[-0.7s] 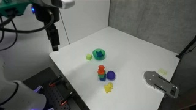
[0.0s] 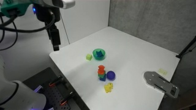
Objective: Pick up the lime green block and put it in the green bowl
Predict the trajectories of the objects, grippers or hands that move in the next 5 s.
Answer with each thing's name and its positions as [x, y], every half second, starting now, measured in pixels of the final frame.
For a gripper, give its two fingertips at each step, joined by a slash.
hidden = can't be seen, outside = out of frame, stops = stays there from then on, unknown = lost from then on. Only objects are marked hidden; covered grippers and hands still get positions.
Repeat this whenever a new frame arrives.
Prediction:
gripper: [56, 51]/[52, 41] [66, 48]/[61, 39] [76, 46]/[71, 39] [82, 44]/[76, 38] [85, 44]/[79, 39] [88, 47]/[82, 43] [90, 48]/[83, 45] [90, 48]/[84, 45] [90, 53]/[84, 50] [90, 56]/[84, 53] [90, 57]/[84, 54]

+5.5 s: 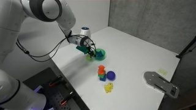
lime green block: [89, 57] [89, 57] [89, 57] [88, 53] [89, 48] [93, 46] [97, 49] [96, 53] stops
gripper: [91, 57]/[85, 54] [91, 58]/[86, 55] [90, 58]/[87, 56] [90, 54]/[87, 53] [90, 48]/[87, 47] [95, 46]/[92, 44] [99, 48]/[96, 47] [101, 48]/[96, 45] [103, 44]/[97, 41] [101, 47]/[95, 44] [98, 51]/[91, 47]

